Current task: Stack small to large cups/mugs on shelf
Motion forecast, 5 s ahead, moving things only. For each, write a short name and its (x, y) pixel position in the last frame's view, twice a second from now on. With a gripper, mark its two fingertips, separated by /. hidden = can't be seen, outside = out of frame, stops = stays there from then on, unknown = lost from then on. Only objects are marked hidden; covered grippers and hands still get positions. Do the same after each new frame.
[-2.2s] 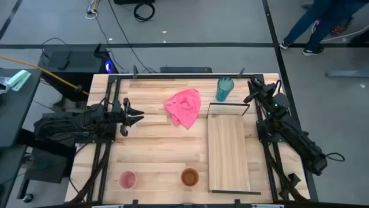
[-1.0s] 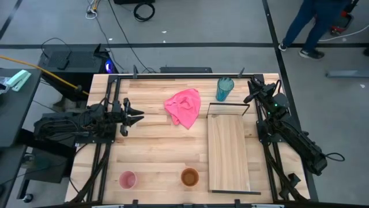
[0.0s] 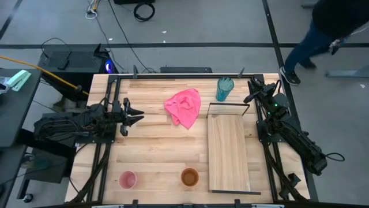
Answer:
robot's left gripper: (144, 113)/(144, 116) (134, 103)/(133, 107) (120, 95)/(119, 99) (120, 95)/(119, 99) (115, 91)/(113, 95) (119, 87)/(119, 90) (132, 86)/(133, 89) (134, 87)/(137, 89) (140, 88)/(142, 89) (144, 92)/(147, 93) (145, 91)/(147, 93)
robot's right gripper: (248, 81)/(251, 80) (249, 81)/(251, 80) (270, 67)/(271, 66) (284, 64)/(285, 63) (276, 62)/(277, 62) (260, 61)/(261, 60) (246, 60)/(248, 60) (243, 70)/(245, 70) (234, 77)/(237, 75) (231, 82)/(235, 80) (230, 84)/(234, 83)

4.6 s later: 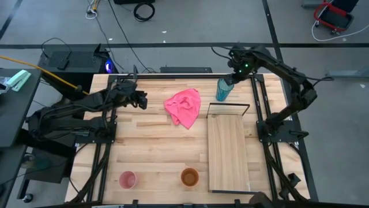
tall teal cup: (224, 89) (224, 89) (224, 89) (224, 89) (225, 76) (227, 62) (232, 77) (236, 100) (236, 114) (236, 116) (234, 118)
robot's right gripper: (232, 83)/(235, 82) (230, 84)/(234, 83) (230, 84)/(232, 84) (230, 82)/(230, 82) (229, 67)/(229, 67) (238, 58)/(238, 58) (245, 72)/(245, 72) (248, 93)/(248, 93) (245, 108)/(245, 108) (244, 111)/(245, 111) (241, 110)/(242, 110)

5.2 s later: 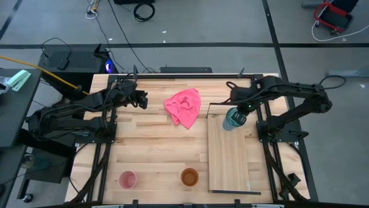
robot's left gripper: (145, 92)/(147, 93) (145, 92)/(147, 93) (145, 92)/(147, 93) (145, 92)/(147, 93) (145, 92)/(147, 93) (144, 92)/(147, 93) (146, 95)/(149, 96) (161, 106)/(161, 108) (176, 137)/(175, 139) (169, 162)/(169, 164) (178, 185)/(178, 187)
robot's right gripper: (239, 111)/(239, 111) (238, 114)/(238, 114) (236, 115)/(236, 115) (235, 116)/(235, 116) (234, 117)/(235, 115) (234, 117)/(236, 114) (234, 110)/(236, 108) (231, 119)/(232, 117) (239, 139)/(239, 135) (230, 151)/(230, 147) (221, 160)/(221, 156)

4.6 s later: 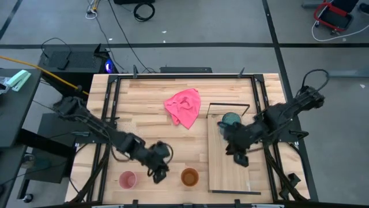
brown cup: (190, 177) (194, 173) (197, 170) (201, 167) (203, 165) stops
robot's left gripper: (168, 169)/(169, 171) (179, 185)/(180, 187) (188, 179)/(189, 181) (193, 168)/(194, 170) (185, 164)/(186, 166) (173, 144)/(175, 146) (175, 129)/(177, 130) stops
robot's right gripper: (227, 154)/(227, 150) (221, 162)/(221, 158) (220, 163)/(220, 159) (216, 157)/(217, 153) (214, 153)/(215, 149) (213, 157)/(213, 153) (209, 156)/(209, 153) (206, 159)/(207, 156) stops

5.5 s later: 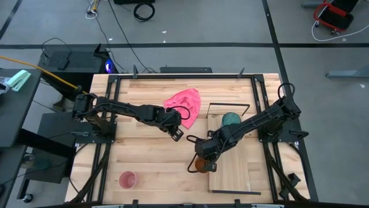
brown cup: (203, 165) (204, 162) (204, 162) (206, 159) (211, 150) (230, 148) (237, 148) (233, 152) stops
robot's right gripper: (205, 158)/(205, 154) (206, 159)/(207, 156) (206, 158)/(206, 156) (204, 155)/(204, 154) (209, 137)/(209, 137) (226, 138)/(226, 138) (240, 142)/(240, 142) (235, 146)/(235, 146) stops

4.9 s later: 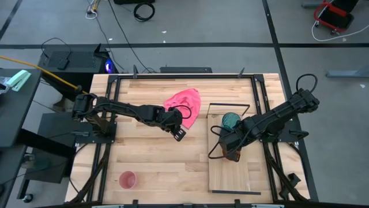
pink cup: (127, 180) (127, 180) (127, 180) (127, 180) (127, 180) (127, 180) (127, 180) (127, 180) (127, 180) (130, 176) (138, 172)
robot's left gripper: (179, 129)/(180, 130) (179, 129)/(180, 130) (179, 129)/(180, 130) (178, 131)/(179, 132) (145, 141)/(145, 142) (122, 165)/(122, 165) (122, 170)/(125, 172) (121, 172)/(125, 175) (121, 173)/(125, 175) (124, 173)/(125, 173) (134, 168)/(134, 168)
robot's right gripper: (232, 146)/(232, 144) (232, 146)/(233, 143) (236, 142)/(237, 139) (244, 126)/(245, 124) (245, 123)/(246, 120) stops

